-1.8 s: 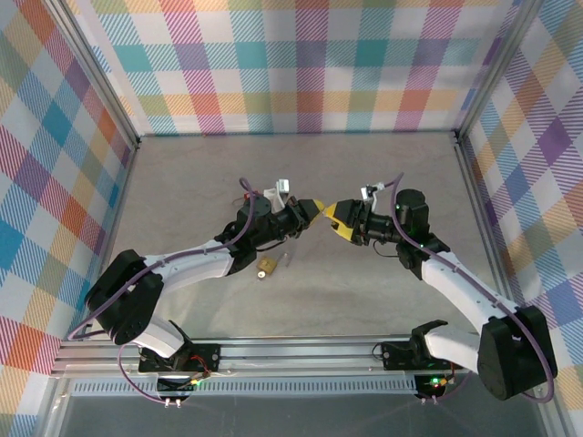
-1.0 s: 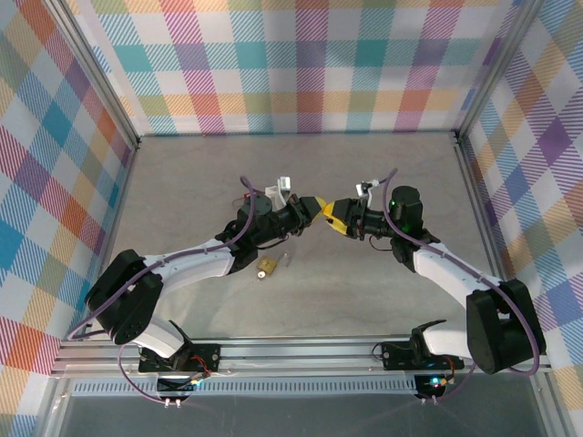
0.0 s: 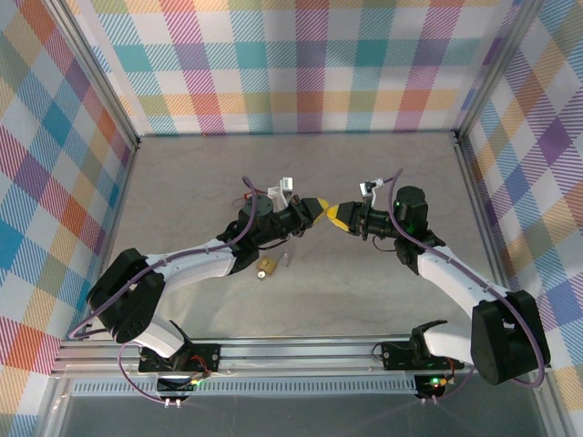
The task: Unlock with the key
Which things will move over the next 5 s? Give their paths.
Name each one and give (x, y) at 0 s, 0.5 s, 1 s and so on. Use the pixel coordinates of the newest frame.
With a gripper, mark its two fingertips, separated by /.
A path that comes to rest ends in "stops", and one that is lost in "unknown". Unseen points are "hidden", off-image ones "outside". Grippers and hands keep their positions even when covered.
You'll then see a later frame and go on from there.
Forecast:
red padlock: (249, 199) (249, 199) (249, 199) (249, 199) (249, 199) (249, 199) (250, 200) (252, 203) (264, 204) (283, 214) (299, 229)
small metal key: (326, 213) (327, 216) (328, 218) (329, 221) (328, 222) (327, 222) (327, 222) (327, 222) (335, 219) (341, 216) (341, 214)
robot's left gripper: (328, 206)/(328, 206) (318, 217)/(327, 206) (239, 168)/(272, 164) (238, 187)/(266, 200) (235, 185)/(257, 201) (236, 194)/(257, 208) (245, 199)/(257, 206) (249, 203)/(257, 208) (257, 208)/(264, 213) (283, 208)/(289, 217) (298, 221)/(302, 233)
robot's right gripper: (328, 213)/(329, 214) (330, 216)/(330, 217) (334, 223)/(334, 223) (334, 223)/(334, 223) (334, 228)/(334, 228) (332, 224)/(333, 225) (332, 224)/(333, 225) (333, 224)/(333, 225) (341, 223)/(342, 224) (347, 216)/(347, 217) (348, 214)/(348, 214)

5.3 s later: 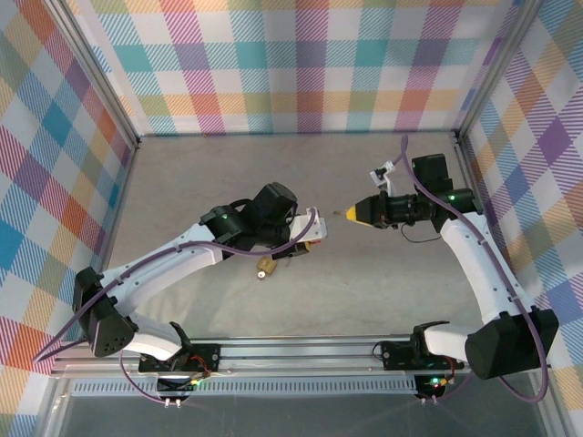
red padlock: (309, 239) (310, 239) (311, 239) hidden hidden hidden hidden hidden hidden hidden (306, 253)
small metal key: (341, 213) (336, 226) (332, 236) hidden hidden hidden hidden hidden hidden hidden hidden
robot's left gripper: (304, 231)/(306, 244) (307, 230)/(309, 243) (307, 230)/(309, 243) (306, 232)/(308, 245) (305, 233)/(307, 247) (307, 233)/(309, 246) (303, 235)/(306, 248) (306, 240)/(309, 253) (307, 242)/(310, 254) (308, 242)/(312, 254) (298, 244)/(302, 255)
robot's right gripper: (349, 216)/(349, 216) (344, 227)/(344, 227) (337, 241)/(338, 241) (335, 240)/(336, 240) (333, 237)/(333, 237) (332, 239)/(332, 240) (327, 241)/(327, 242) (327, 245)/(327, 245) (322, 246)/(322, 247) (319, 241)/(323, 246) (335, 225)/(345, 234)

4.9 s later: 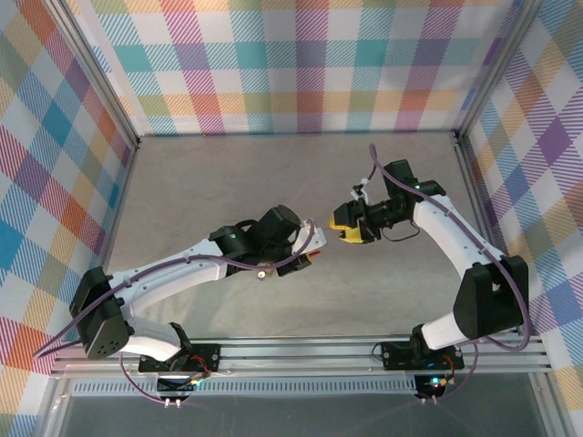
red padlock: (308, 252) (299, 255) (298, 258) (298, 259) (297, 260) (297, 254) (299, 222) (302, 189) (301, 192) stops
small metal key: hidden (312, 247) (312, 250) (312, 252) (312, 253) (311, 246) (307, 208) (303, 170) (302, 173) stops
robot's left gripper: (303, 245)/(307, 256) (292, 246)/(296, 258) (292, 252)/(295, 264) (292, 254)/(295, 266) (293, 254)/(295, 266) (291, 255)/(294, 267) (290, 213)/(299, 221) (299, 191)/(309, 194) (303, 198)/(313, 200) (297, 197)/(308, 199) (296, 195)/(307, 196)
robot's right gripper: (330, 226)/(340, 236) (336, 235)/(345, 229) (322, 258)/(321, 235) (317, 261)/(315, 244) (314, 260)/(312, 248) (312, 253)/(311, 252) (316, 235)/(323, 220) (301, 224)/(310, 215) (299, 217)/(302, 214) (296, 223)/(296, 223) (311, 222)/(332, 216)

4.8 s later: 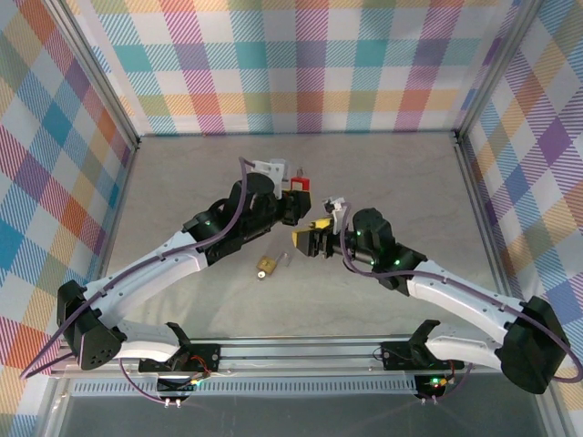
red padlock: (300, 191) (296, 198) (311, 230) (326, 250) (330, 263) (335, 258) (338, 263) (335, 277) stops
small metal key: (300, 172) (299, 182) (322, 218) (341, 244) (346, 259) hidden hidden (351, 282) stops
robot's left gripper: (297, 194)/(308, 196) (292, 202)/(304, 205) (297, 226)/(307, 232) (319, 250)/(324, 260) (327, 262)/(331, 272) (330, 257)/(333, 268) (338, 247)/(341, 257) (336, 269)/(337, 279) (324, 255)/(328, 284) (258, 212)/(289, 229) (234, 217)/(268, 229)
robot's right gripper: (295, 232)/(310, 225) (326, 223)/(350, 218) (344, 229)/(370, 229) (361, 221)/(383, 232) (362, 227)/(384, 239) (366, 228)/(388, 241) (375, 225)/(396, 240) (375, 227)/(394, 243) (373, 231)/(391, 246) (324, 267)/(349, 260) (330, 294)/(339, 267)

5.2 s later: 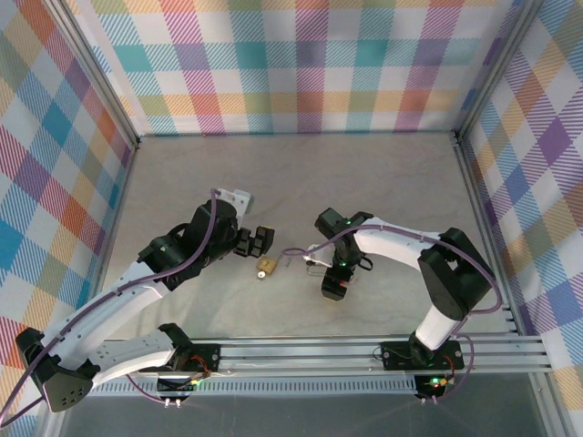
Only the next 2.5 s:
red padlock: (332, 278) (333, 271) (327, 262) (319, 261) stops
small metal key: (351, 280) (352, 277) (330, 280) (316, 281) stops
robot's left gripper: (233, 217)/(267, 229) (227, 217)/(262, 229) (222, 220)/(257, 231) (214, 221)/(250, 230) (179, 230)/(215, 227) (181, 231)/(213, 230)
robot's right gripper: (331, 294)/(339, 267) (331, 274)/(336, 264) (319, 264)/(329, 263) (308, 248)/(330, 253) (388, 212)/(420, 216) (387, 221)/(416, 223)

